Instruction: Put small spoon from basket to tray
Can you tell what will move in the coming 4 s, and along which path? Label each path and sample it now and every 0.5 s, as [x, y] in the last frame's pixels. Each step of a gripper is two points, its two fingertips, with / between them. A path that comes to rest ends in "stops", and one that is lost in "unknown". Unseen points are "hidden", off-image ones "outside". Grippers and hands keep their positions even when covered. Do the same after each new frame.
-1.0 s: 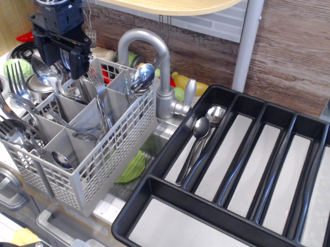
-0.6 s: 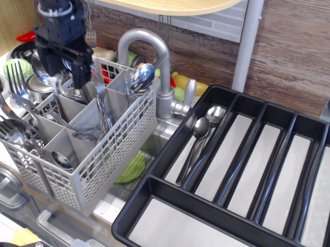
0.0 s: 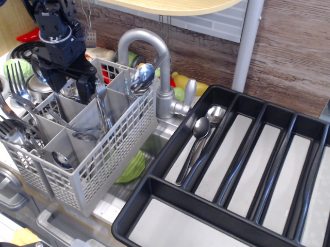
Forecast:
small metal spoon: [78, 114] [78, 114] [78, 114] [103, 100] [128, 85] [153, 71] [176, 86] [176, 123] [174, 141]
black robot gripper: [57, 91]/[85, 103] [61, 103]/[88, 112] [63, 107]/[85, 114] [88, 86]/[114, 92] [113, 66]/[143, 70] [138, 46]/[172, 48] [162, 64]/[194, 65] [161, 101]/[191, 100] [159, 125]/[188, 124]

